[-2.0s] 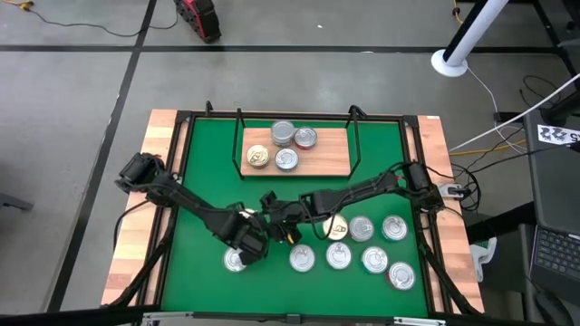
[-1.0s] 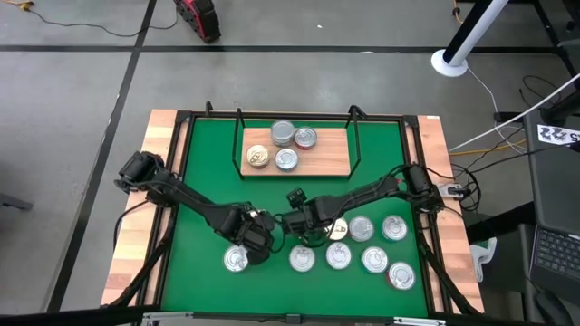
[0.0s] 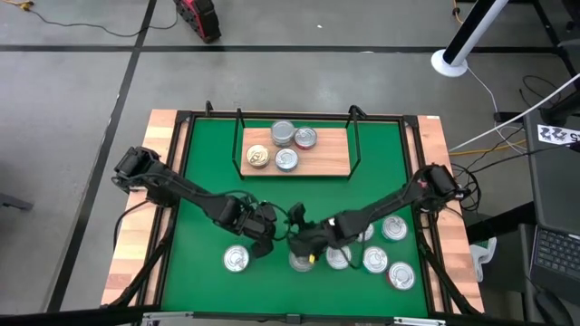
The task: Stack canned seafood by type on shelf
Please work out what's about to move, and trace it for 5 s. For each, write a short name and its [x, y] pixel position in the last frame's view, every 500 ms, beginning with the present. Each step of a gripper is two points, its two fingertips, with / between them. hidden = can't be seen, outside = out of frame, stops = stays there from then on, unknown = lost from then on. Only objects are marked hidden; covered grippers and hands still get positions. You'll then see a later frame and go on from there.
gold-lidded can with blue label: hidden hidden hidden hidden hidden hidden hidden [277, 221] [268, 216] [263, 199] [258, 172]
robot's left gripper: [266, 227]/[266, 227] [271, 225]/[271, 225] [275, 224]/[275, 224] [276, 224]/[276, 224] [276, 224]/[276, 224] [276, 224]/[276, 224] [276, 224]/[276, 224] [273, 218]/[273, 218] [262, 208]/[262, 208] [258, 204]/[258, 204] [250, 195]/[250, 195]
robot's right gripper: [291, 238]/[284, 221] [280, 233]/[277, 216] [277, 233]/[273, 217] [277, 230]/[273, 213] [278, 230]/[274, 214] [279, 229]/[275, 214] [278, 227]/[276, 217] [276, 227]/[274, 217] [271, 226]/[268, 217] [265, 213]/[262, 204] [260, 173]/[258, 163]

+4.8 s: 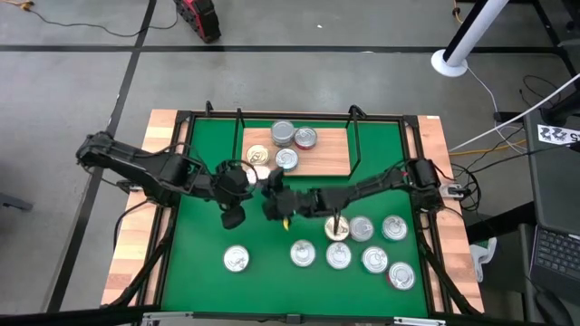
gold-lidded can with blue label: [258, 177] [257, 163] [256, 152] stops
robot's left gripper: [252, 198]/[252, 198] [251, 193]/[251, 193] [251, 192]/[251, 192] [251, 192]/[251, 192] [251, 192]/[251, 192] [253, 192]/[253, 192] [253, 192]/[253, 192] [252, 193]/[252, 193] [248, 211]/[248, 211] [248, 255]/[248, 257] [229, 287]/[228, 295]
robot's right gripper: [260, 187]/[259, 178] [262, 158]/[261, 148] [259, 160]/[258, 150] [261, 157]/[259, 147] [260, 161]/[258, 146] [260, 160]/[258, 144] [262, 164]/[259, 148] [259, 163]/[256, 146] [282, 191]/[275, 175] [296, 234]/[288, 217] [299, 246]/[290, 229]

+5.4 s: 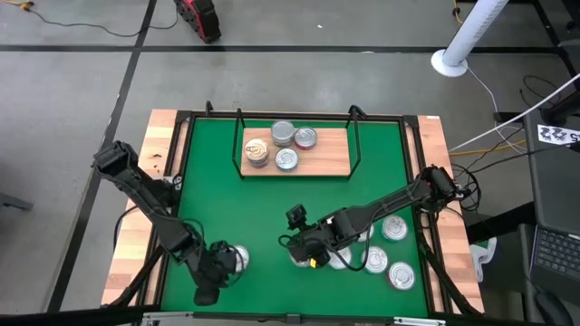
silver can with teal label: [236, 259] [236, 259] [236, 259] [242, 251] [250, 242] [253, 237] [256, 231] [266, 223] [275, 222] [282, 222] [289, 223]
robot's left gripper: [228, 282]/[226, 288] [226, 271]/[224, 280] [230, 263]/[224, 275] [234, 259]/[230, 269] [243, 245]/[242, 249] [245, 245]/[244, 248] [253, 246]/[253, 246] [266, 235]/[266, 235] [281, 227]/[281, 227] [291, 226]/[291, 226] [294, 229]/[294, 229]
robot's right gripper: [298, 246]/[289, 229] [295, 247]/[286, 230] [296, 247]/[287, 230] [296, 247]/[287, 230] [298, 246]/[289, 229] [299, 247]/[290, 230] [309, 246]/[298, 230] [302, 236]/[295, 219] [296, 232]/[291, 216] stops

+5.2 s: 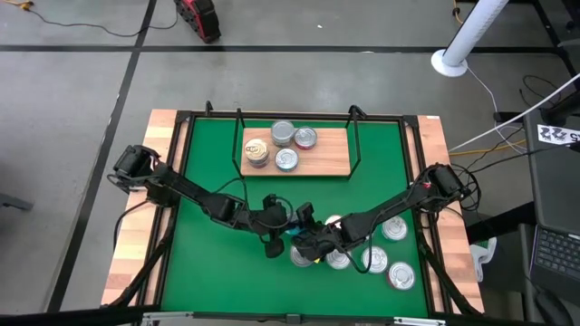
silver can with teal label: [292, 224] [292, 201] [293, 179] [289, 163] [287, 156] stops
robot's left gripper: [295, 228]/[295, 229] [293, 221]/[294, 230] [275, 200]/[276, 208] [271, 195]/[271, 203] [270, 195]/[271, 203] [270, 195]/[271, 203] [270, 195]/[271, 203] [270, 196]/[271, 203] [270, 196]/[271, 203] [271, 198]/[271, 206] [292, 235]/[290, 244]
robot's right gripper: [296, 228]/[293, 222] [296, 224]/[294, 217] [296, 192]/[293, 186] [291, 165]/[289, 159] [289, 159]/[288, 151] [288, 159]/[287, 152] [289, 161]/[287, 148] [291, 164]/[286, 151] [293, 164]/[287, 151] [304, 173]/[300, 158] [323, 207]/[321, 190]

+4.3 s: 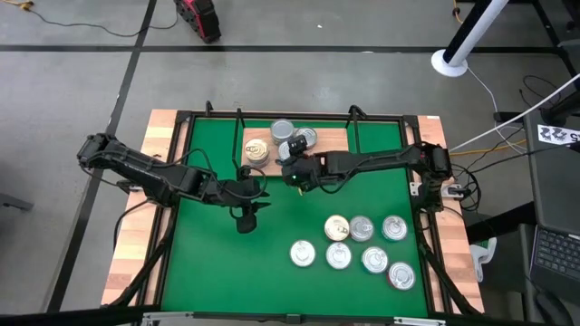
silver pull-tab can: [303, 254] [303, 254] [303, 253] [303, 253] [303, 252] [303, 246] [302, 231] [298, 218] [302, 215] [303, 208] [301, 214]
robot's left gripper: [270, 197]/[271, 205] [283, 216]/[283, 224] [293, 262]/[289, 269] [293, 264]/[289, 271] [295, 260]/[292, 266] [296, 253]/[293, 257] [296, 237]/[294, 241] [296, 232]/[296, 232] [302, 227]/[302, 227] [306, 219]/[306, 219] [306, 218]/[306, 218]
robot's right gripper: [296, 165]/[291, 151] [320, 192]/[316, 176] [329, 235]/[326, 218] [319, 268]/[314, 250] [317, 266]/[312, 248] [316, 266]/[312, 248] [317, 266]/[312, 248] [315, 255]/[312, 237] [318, 238]/[316, 223] [314, 229]/[312, 215] [313, 221]/[311, 208]

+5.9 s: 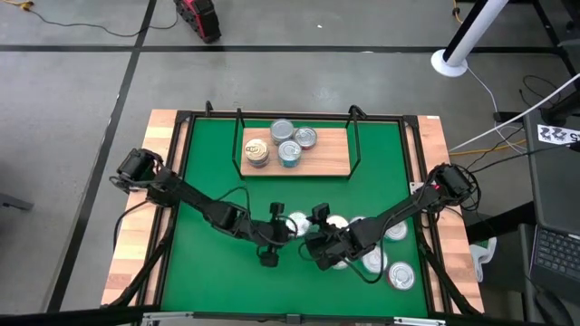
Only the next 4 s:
silver pull-tab can: [297, 224] [297, 224] [296, 223] [293, 218] [291, 216] [296, 218] [301, 219] [304, 220] [310, 211]
robot's left gripper: [297, 235]/[296, 239] [293, 235]/[290, 242] [289, 227]/[286, 233] [288, 227]/[287, 228] [291, 229]/[291, 229] [300, 227]/[300, 227] [307, 230]/[307, 230] [307, 230]/[307, 232] [298, 219]/[295, 229]

